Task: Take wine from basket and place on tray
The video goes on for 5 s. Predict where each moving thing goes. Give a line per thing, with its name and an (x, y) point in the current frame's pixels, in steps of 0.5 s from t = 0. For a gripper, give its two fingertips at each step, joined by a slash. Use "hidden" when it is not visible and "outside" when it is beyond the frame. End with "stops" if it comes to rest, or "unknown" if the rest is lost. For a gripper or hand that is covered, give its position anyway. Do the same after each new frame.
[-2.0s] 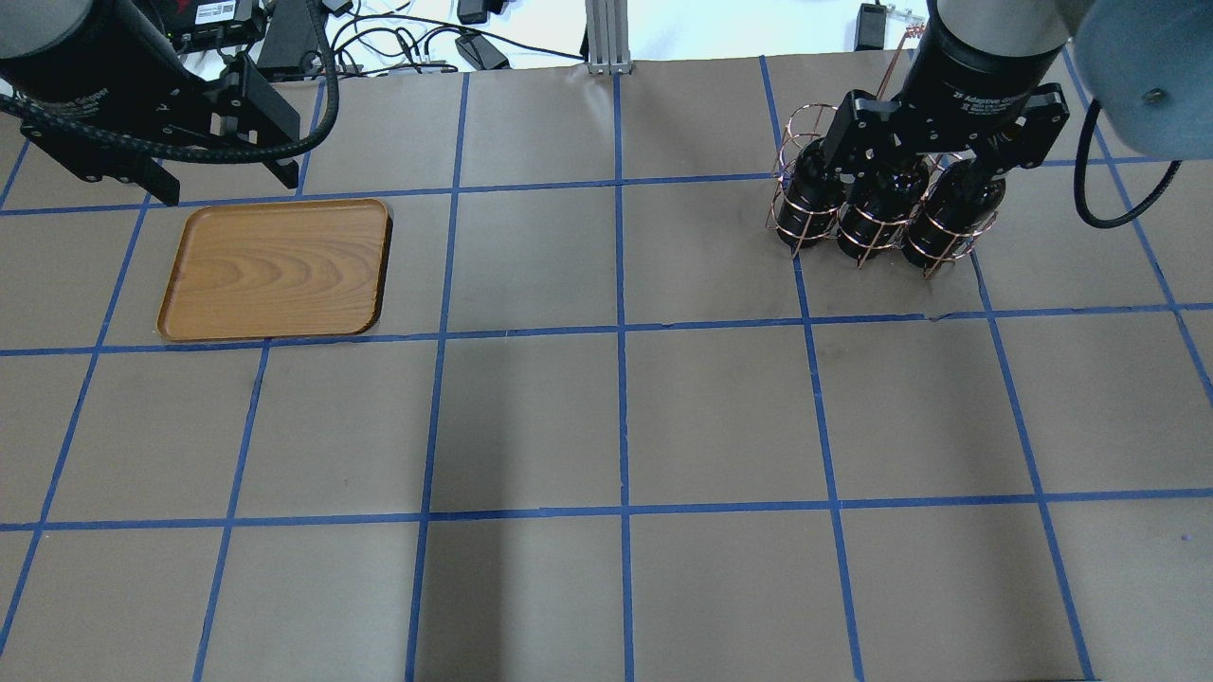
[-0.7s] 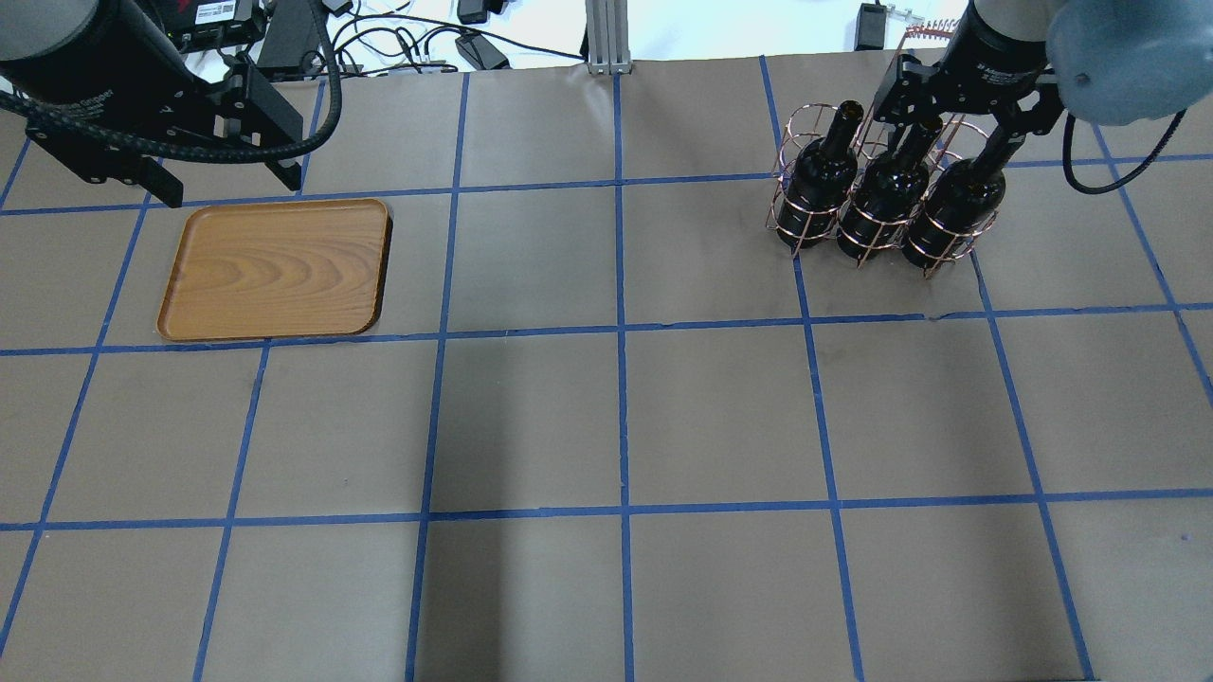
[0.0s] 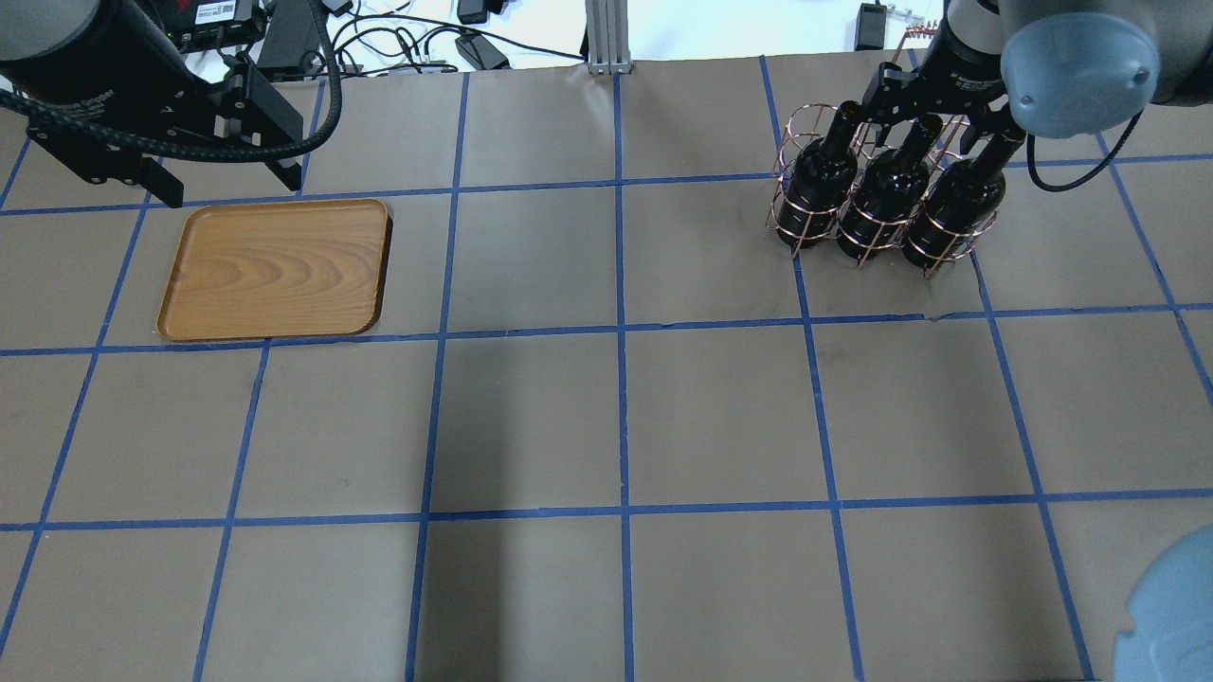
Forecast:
dark wine bottle: (889, 191) (889, 191) (889, 191) (891, 188) (901, 160) (931, 133) (785, 205) (631, 288) (563, 344) (554, 356) (552, 358)
robot's right gripper: (883, 141)/(962, 148) (886, 142)/(953, 148) (895, 145)/(940, 149) (903, 146)/(934, 149) (918, 100)/(949, 103) (963, 46)/(1002, 49) (810, 118)/(850, 123) (611, 230)/(645, 235) (543, 298)/(575, 302) (534, 315)/(563, 319) (516, 302)/(559, 307)

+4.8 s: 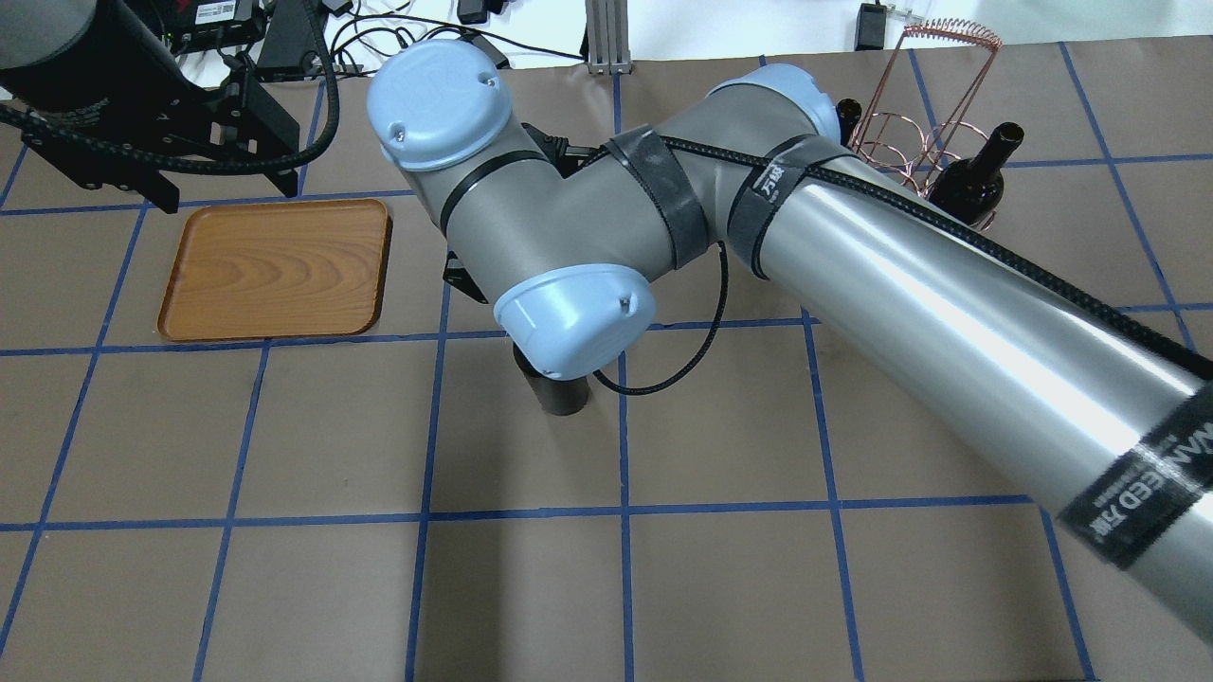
dark wine bottle: (552, 358) (552, 358) (552, 358) (552, 358) (552, 358) (552, 358) (552, 358) (552, 358) (552, 358) (546, 349) (534, 331)
robot's left gripper: (180, 203)/(290, 188) (173, 211)/(284, 197) (209, 222)/(317, 207) (360, 239)/(461, 232) (454, 280)/(548, 278) (470, 295)/(560, 295) (476, 301)/(560, 301) (484, 306)/(563, 306) (499, 309)/(556, 309) (509, 325)/(556, 325) (519, 326)/(553, 325)
robot's right gripper: (527, 312)/(559, 316) (514, 267)/(596, 271) (714, 165)/(809, 156) (823, 183)/(936, 172) (831, 212)/(943, 201) (831, 220)/(942, 209) (833, 215)/(944, 206) (843, 210)/(955, 202) (867, 206)/(981, 200) stops

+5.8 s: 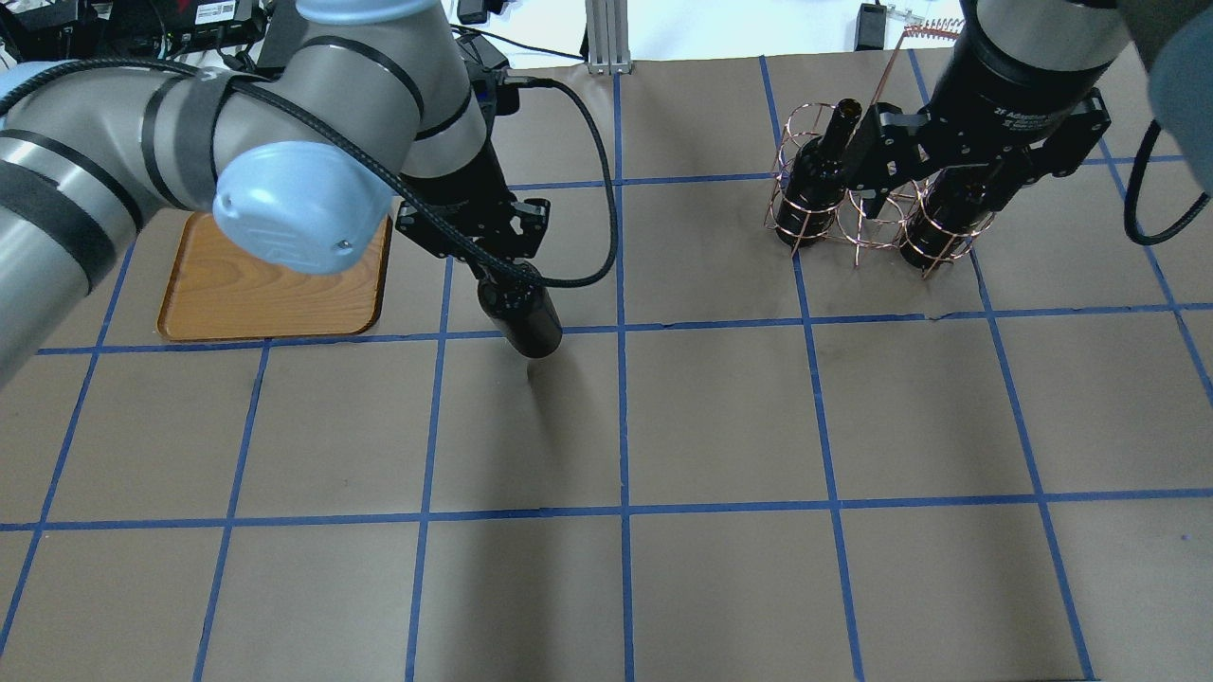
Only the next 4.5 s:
dark wine bottle: (516, 301) (376, 250) (268, 216) (232, 224) stops
robot's left gripper: (483, 272)/(513, 272) (337, 191)/(364, 192) (187, 184)/(214, 185) (151, 194)/(177, 194) (149, 195)/(183, 195) (112, 178)/(189, 179) (85, 150)/(179, 148) (124, 138)/(231, 127) (282, 159)/(386, 147) (300, 155)/(404, 145)

